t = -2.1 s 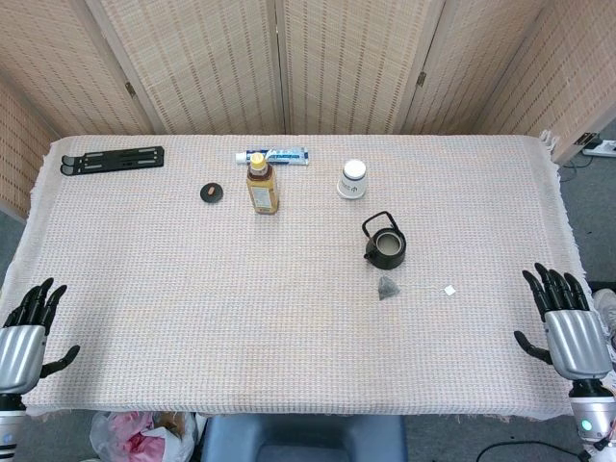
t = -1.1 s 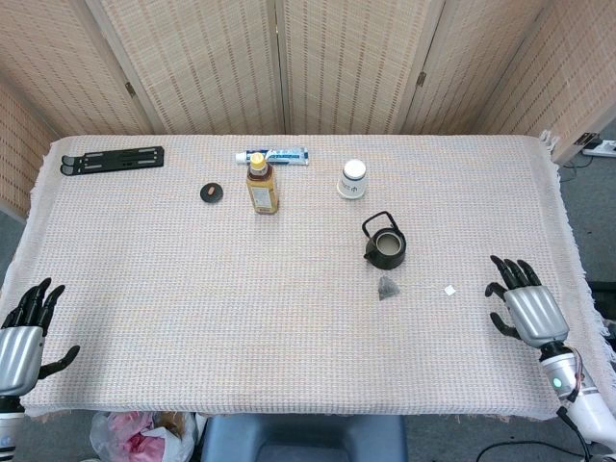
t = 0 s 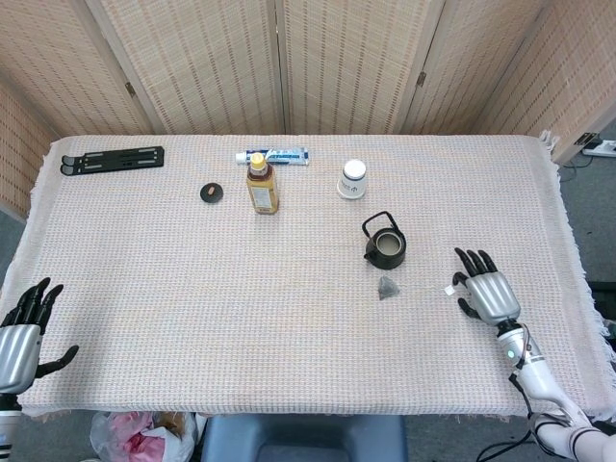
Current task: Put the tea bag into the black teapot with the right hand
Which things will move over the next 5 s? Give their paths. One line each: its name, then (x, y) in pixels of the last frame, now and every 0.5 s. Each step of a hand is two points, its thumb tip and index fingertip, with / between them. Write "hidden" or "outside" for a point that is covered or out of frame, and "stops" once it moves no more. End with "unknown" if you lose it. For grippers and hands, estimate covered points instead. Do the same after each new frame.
grey pyramid tea bag: (388, 288) (388, 288) (388, 288) (388, 288) (388, 288) (388, 286) (383, 271) (366, 244) (372, 242) (379, 241) (394, 239)
left robot hand: (77, 346)/(63, 286) (75, 346)/(60, 285) (75, 346)/(60, 285) (76, 347)/(60, 286) (77, 347)/(62, 286) (75, 347)/(59, 285) (72, 345)/(56, 283) (69, 342)/(51, 281) (70, 341)/(54, 280) stops
right robot hand: (459, 299)/(454, 284) (453, 296)/(449, 282) (450, 296)/(447, 284) (451, 294)/(449, 286) (451, 288)/(451, 281) (436, 270)/(435, 263) (411, 243)/(411, 236) (397, 218)/(398, 211) (402, 214)/(401, 208) (409, 212)/(409, 205) (416, 210)/(416, 204)

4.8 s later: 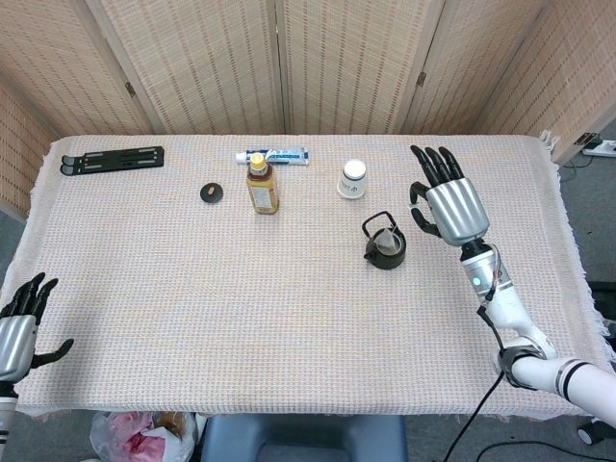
grey pyramid tea bag: (386, 239) (406, 241) (385, 239) (389, 243) stops
left robot hand: (72, 340)/(57, 279) (74, 340)/(59, 279) (72, 339)/(57, 278) (74, 340)/(59, 279) (72, 339)/(57, 278) (74, 340)/(59, 279) (71, 338)/(54, 278) (69, 337)/(52, 277) (68, 337)/(50, 276) (64, 336)/(46, 275) (62, 335)/(43, 274)
right robot hand: (414, 210)/(414, 203) (420, 211)/(420, 205) (415, 212)/(414, 205) (419, 223)/(418, 217) (421, 235)/(406, 195) (436, 246)/(412, 218) (432, 261)/(412, 246) (426, 257)/(407, 242) (416, 255)/(398, 240) (410, 257)/(393, 242) (405, 259)/(390, 245)

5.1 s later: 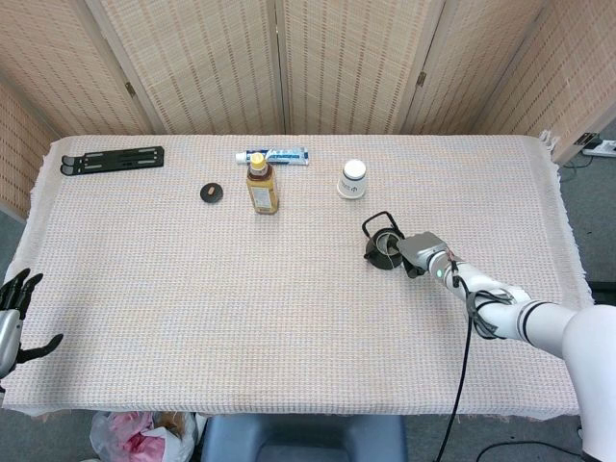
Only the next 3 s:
left robot hand: (62, 335)/(42, 274) (65, 335)/(46, 274) (64, 335)/(44, 274) (63, 335)/(42, 274) (64, 336)/(47, 275) (70, 338)/(53, 277) (72, 339)/(56, 278)
right robot hand: (404, 259)/(389, 245) (409, 256)/(390, 240) (403, 257)/(385, 242) (402, 259)/(386, 246) (410, 252)/(393, 233) (462, 274)/(444, 239) (506, 296)/(490, 253)

